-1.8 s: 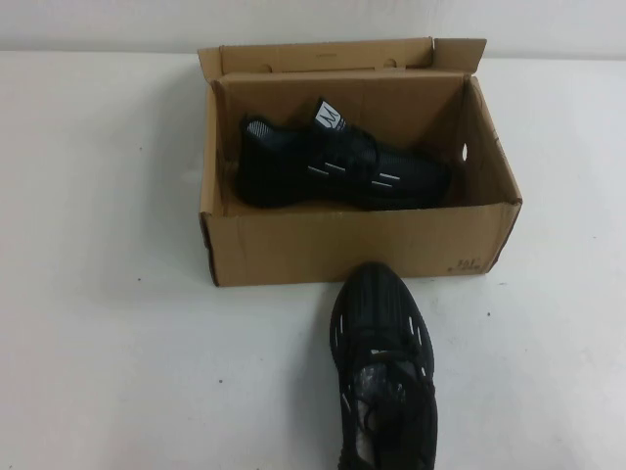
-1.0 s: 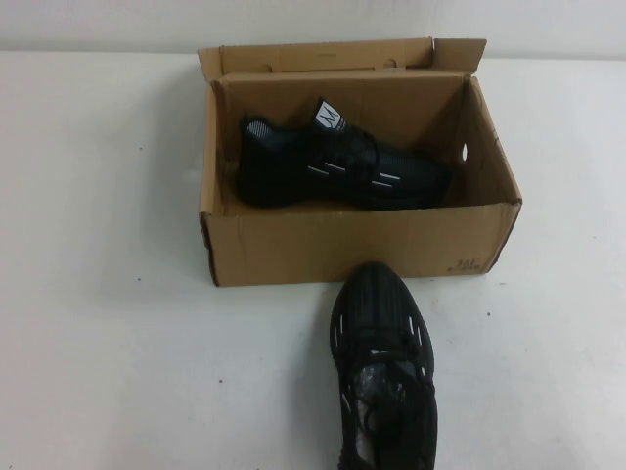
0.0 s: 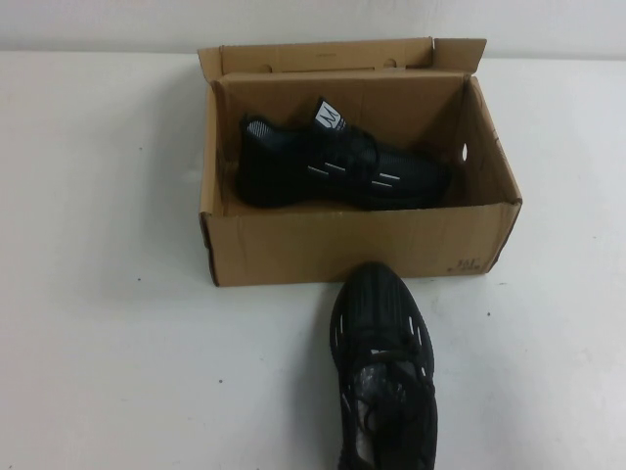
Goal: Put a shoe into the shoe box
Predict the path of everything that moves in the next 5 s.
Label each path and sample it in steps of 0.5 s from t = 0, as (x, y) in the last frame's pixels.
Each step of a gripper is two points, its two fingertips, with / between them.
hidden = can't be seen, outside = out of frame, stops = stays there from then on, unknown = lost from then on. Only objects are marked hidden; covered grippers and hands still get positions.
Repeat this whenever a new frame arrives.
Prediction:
robot's right gripper: outside outside outside outside outside (582, 274)/(582, 274) (517, 354)/(518, 353) (550, 261)/(557, 258) (392, 386)/(407, 376) (328, 419)/(367, 404) (316, 432)/(355, 422)

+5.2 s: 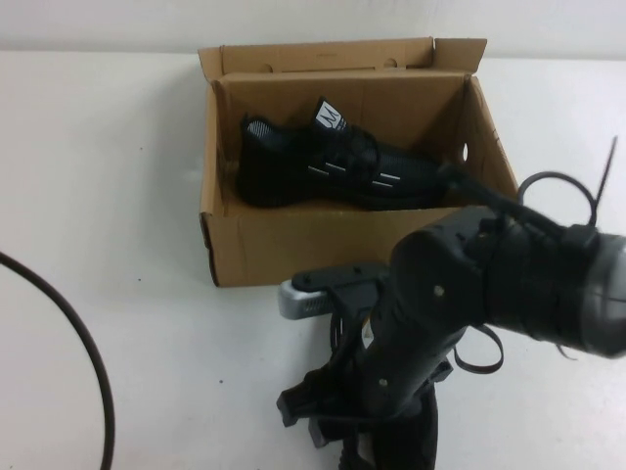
black sneaker with white stripes: (384, 377) (385, 377) (395, 367) (433, 324) (436, 286) (433, 276) (428, 274) (422, 271) (415, 268) (410, 275) (407, 296)
robot's left gripper: outside outside (32, 348)/(32, 348) (110, 312)/(110, 312) (239, 266)/(239, 266) (243, 202)/(248, 196) (246, 250)/(278, 203) (284, 242)/(298, 183) (286, 244)/(298, 195) (288, 231)/(291, 220) (286, 235)/(290, 226)
robot's right gripper: (315, 440)/(354, 431) (343, 449)/(346, 448) (359, 405)/(360, 405) (448, 311)/(449, 310) (457, 279)/(458, 278) (477, 275)/(477, 274) (477, 271)/(478, 270) (441, 293)/(442, 292) (438, 271)/(438, 269) (433, 273)/(434, 270) (423, 303)/(449, 223)

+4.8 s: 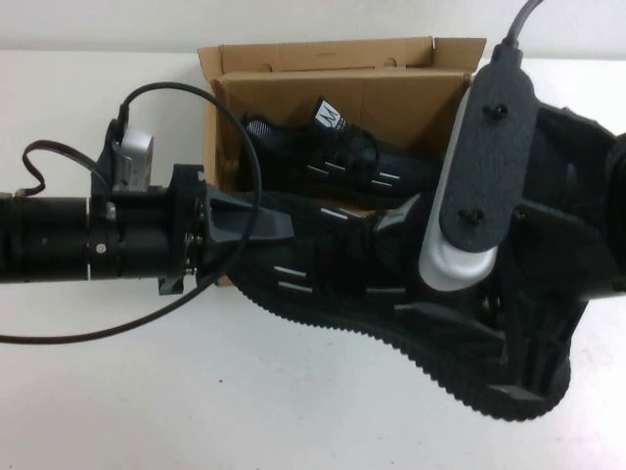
black sneaker with white stripes: (406, 297) (409, 295) (387, 276) (369, 254) (358, 224) (352, 207) (354, 210) (351, 212) (338, 205) (350, 209) (327, 189)
robot's left gripper: (286, 237)/(291, 228) (286, 225)/(290, 217) (262, 214)/(268, 208) (261, 173)/(267, 166) (243, 146)/(249, 140) (239, 144)/(245, 138) (242, 145)/(248, 139) (244, 146)/(249, 140) (236, 144)/(242, 138) (242, 144)/(247, 139) (221, 140)/(227, 132)
robot's right gripper: (425, 302)/(441, 247) (489, 185)/(544, 134) (500, 163)/(538, 167) (436, 184)/(443, 187) (381, 168)/(383, 170) (351, 148)/(355, 150) (333, 114)/(416, 173) (312, 115)/(384, 178) (272, 141)/(335, 199) outside/(439, 23) (333, 104)/(404, 154)

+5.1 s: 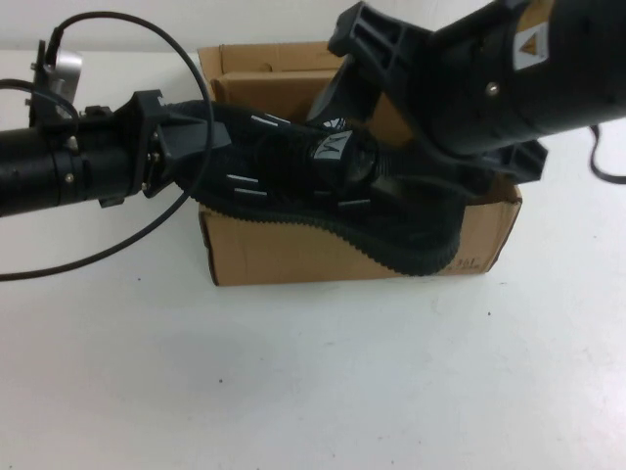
black sneaker with white stripes: (321, 183) (333, 187) (344, 189) (384, 190) (431, 174) (422, 132) (393, 124) (364, 162) (352, 190) (351, 200) (354, 207)
robot's left gripper: (219, 140)/(225, 132) (227, 141)/(232, 133) (238, 143)/(243, 135) (244, 155)/(261, 118) (161, 115)/(173, 100) (101, 79)/(101, 79) outside outside stops
robot's right gripper: (322, 112)/(391, 161) (270, 117)/(331, 162) (306, 165)/(309, 167) (330, 163)/(332, 163) (399, 139)/(402, 139) (399, 92)/(400, 93) (367, 93)/(369, 93) (343, 143)/(344, 143) (329, 174)/(330, 175) (328, 193)/(330, 194) (305, 179)/(343, 197)

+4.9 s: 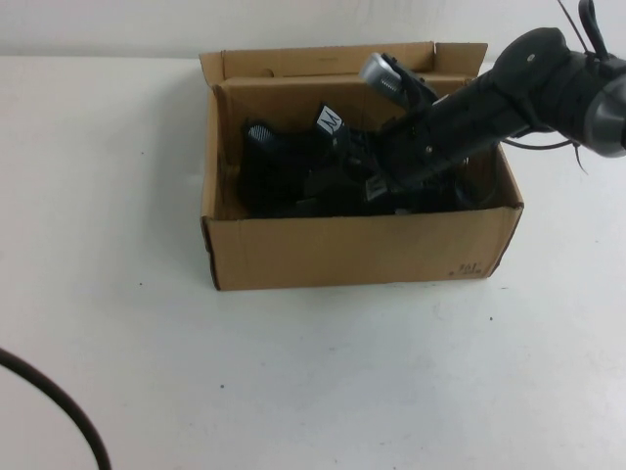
robot's left gripper: outside outside outside outside outside outside outside outside (6, 218)/(7, 218) (24, 226)/(24, 226) (36, 235)/(36, 235)
robot's right gripper: (308, 188)/(345, 206) (334, 156)/(376, 168) (364, 160)/(400, 163) (361, 167)/(396, 170) (390, 175)/(390, 175) (384, 184)/(384, 184) (358, 188)/(358, 188) (369, 95)/(369, 95) outside outside outside

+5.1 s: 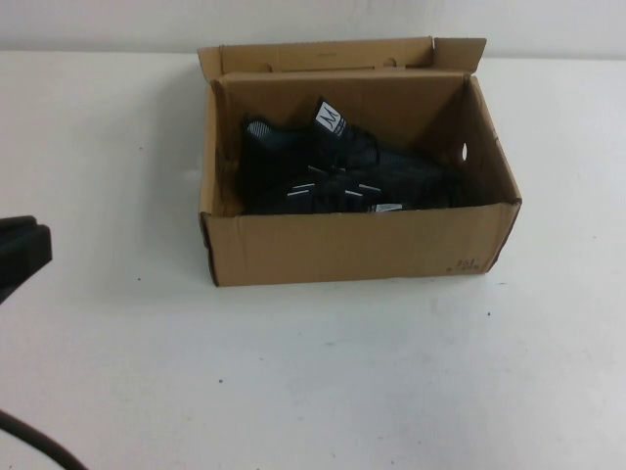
robot's left gripper: (36, 234)/(36, 235) (36, 234)/(36, 235) (25, 217)/(26, 217) outside outside outside outside outside outside stops

